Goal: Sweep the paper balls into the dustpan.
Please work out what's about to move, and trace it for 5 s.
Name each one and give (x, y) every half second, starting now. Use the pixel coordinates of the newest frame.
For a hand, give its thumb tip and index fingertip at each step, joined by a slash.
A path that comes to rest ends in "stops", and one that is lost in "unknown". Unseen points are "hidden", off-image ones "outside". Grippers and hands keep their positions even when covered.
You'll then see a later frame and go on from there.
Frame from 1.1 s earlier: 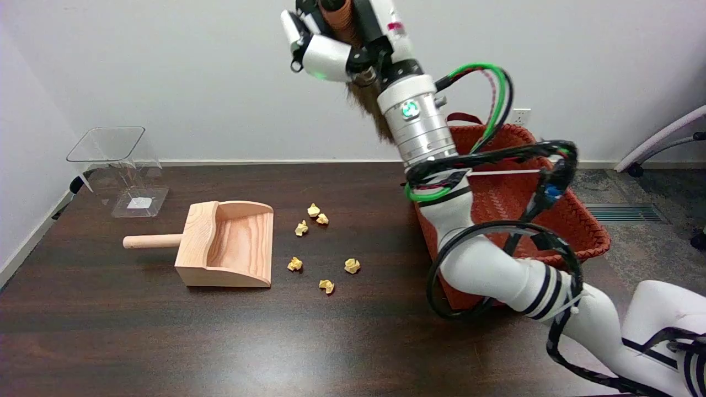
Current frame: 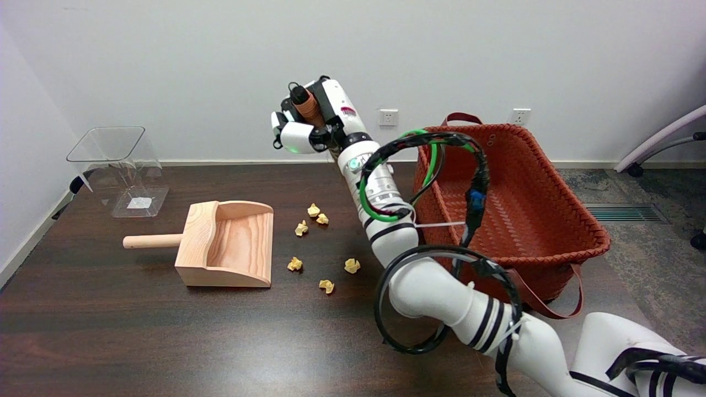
brown hand brush: (334, 153) (345, 175) (347, 196) (343, 217) (326, 226) (290, 218) (267, 213) (259, 206) (253, 199) (247, 192) (238, 179)
yellow paper ball: (295, 264) (295, 264) (295, 264) (295, 264) (295, 264) hidden hidden hidden hidden (210, 258) (210, 258)
yellow paper ball: (352, 266) (352, 266) hidden hidden hidden hidden hidden hidden hidden (235, 261) hidden
five-fingered robot hand: (277, 114)/(289, 106) (294, 132)/(306, 124) (298, 153)/(309, 145) (292, 175)/(305, 168) (275, 185)/(288, 179) (239, 179)/(252, 170) (218, 172)/(233, 163) (211, 163)/(226, 154) (206, 152)/(221, 144) (201, 142)/(216, 134) (190, 133)/(205, 124)

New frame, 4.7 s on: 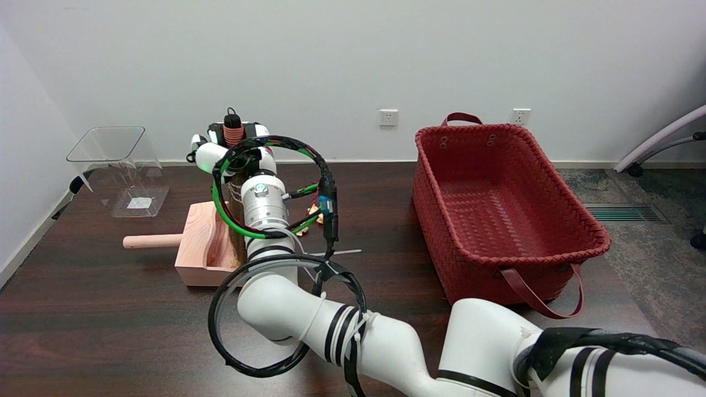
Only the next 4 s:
brown hand brush: (244, 187) (234, 173) (252, 143) (288, 146) (317, 153) (314, 178) (276, 192) (234, 198) (207, 186)
yellow paper ball: (301, 228) (301, 228) hidden hidden (301, 228) (301, 228) (283, 235) hidden hidden
five-fingered robot hand: (197, 138)/(213, 130) (184, 129)/(200, 119) (201, 108)/(213, 95) (240, 112)/(250, 100) (272, 122)/(279, 110) (268, 151)/(274, 138) (226, 164)/(235, 151) (180, 167)/(192, 153) (145, 155)/(157, 140)

